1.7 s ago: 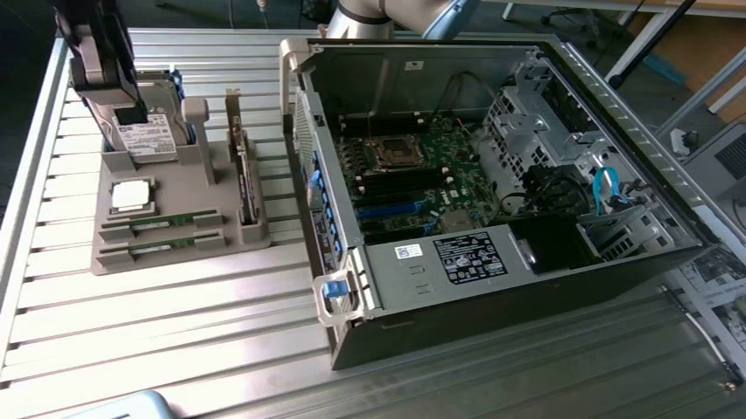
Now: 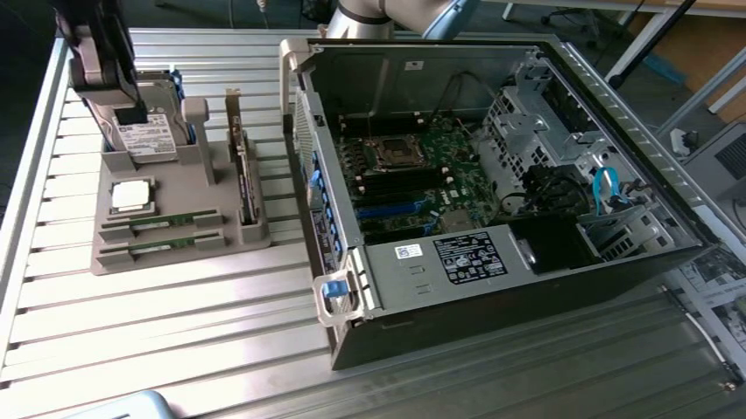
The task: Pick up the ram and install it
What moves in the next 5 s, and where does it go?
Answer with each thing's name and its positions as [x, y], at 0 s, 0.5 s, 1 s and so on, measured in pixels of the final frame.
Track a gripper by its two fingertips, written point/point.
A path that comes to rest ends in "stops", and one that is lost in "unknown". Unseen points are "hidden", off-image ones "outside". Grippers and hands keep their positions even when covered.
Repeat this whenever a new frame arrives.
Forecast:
black two-finger gripper: [132, 123]/[139, 102] [131, 124]/[138, 103] [131, 124]/[138, 103] [131, 126]/[138, 105] [132, 130]/[139, 109] [132, 132]/[139, 111] [133, 135]/[140, 114] [134, 139]/[141, 118] [135, 143]/[142, 122] [136, 148]/[143, 127] [137, 154]/[144, 133]

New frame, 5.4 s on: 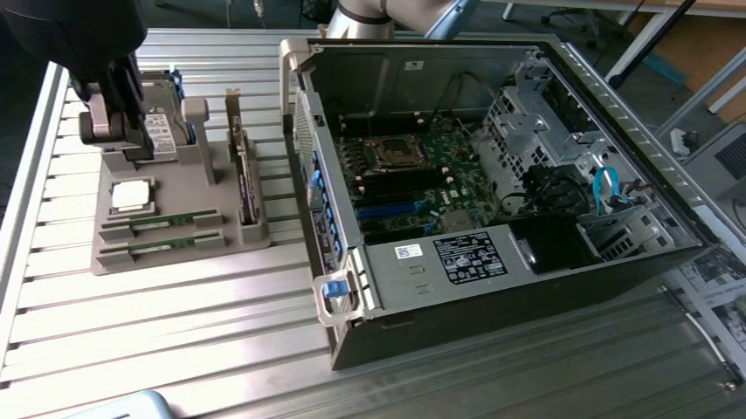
black two-finger gripper: [139, 159]/[146, 137] [141, 165]/[147, 143] [143, 171]/[149, 149] [146, 177]/[152, 155] [148, 181]/[154, 159] [150, 186]/[156, 163] [152, 190]/[157, 168] [154, 194]/[159, 172] [156, 198]/[161, 176] [157, 201]/[162, 179] [159, 205]/[163, 183]

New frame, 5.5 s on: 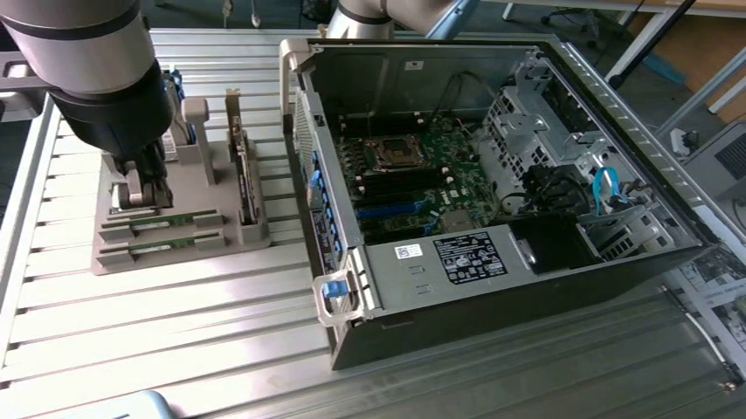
black two-finger gripper: [160, 208]/[164, 186] [160, 209]/[164, 189] [161, 210]/[164, 192] [162, 212]/[164, 197] [162, 214]/[165, 200] [163, 216]/[165, 204] [164, 218]/[166, 207] [165, 221]/[167, 209] [165, 224]/[168, 212] stops

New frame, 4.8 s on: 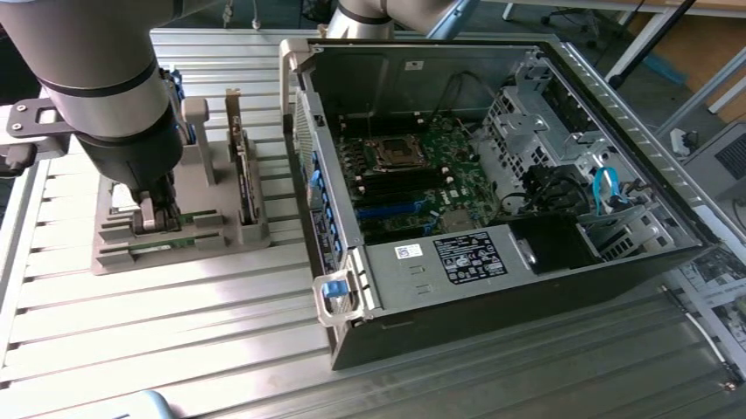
black two-finger gripper: [167, 228]/[169, 216] [167, 230]/[170, 218] [168, 232]/[170, 220] [169, 234]/[170, 222] [169, 237]/[171, 226] [170, 241]/[171, 229] stops

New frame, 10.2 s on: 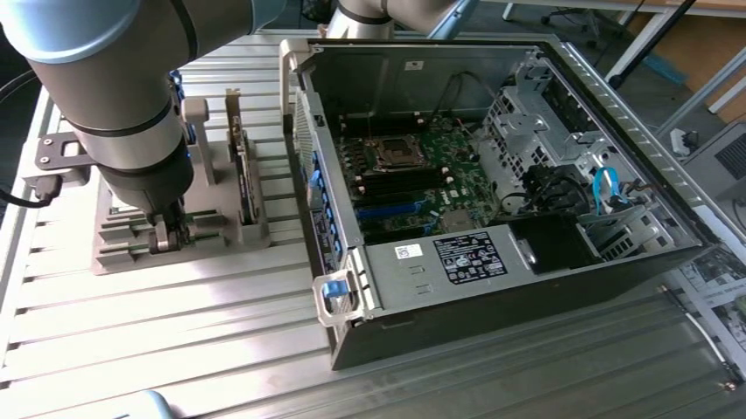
green RAM stick: [161, 247] [161, 247] [161, 247] [161, 247] [161, 246] [161, 245] [161, 243] [161, 240] [160, 236] [159, 232] [159, 229]
black two-finger gripper: [177, 246]/[177, 242] [177, 246]/[177, 242] [177, 246]/[177, 242] [177, 246]/[177, 242] [177, 245]/[177, 242] [177, 243]/[177, 239] [176, 240]/[176, 237] [176, 237]/[176, 233] [175, 233]/[175, 229] [174, 228]/[174, 225] [174, 226]/[174, 222]

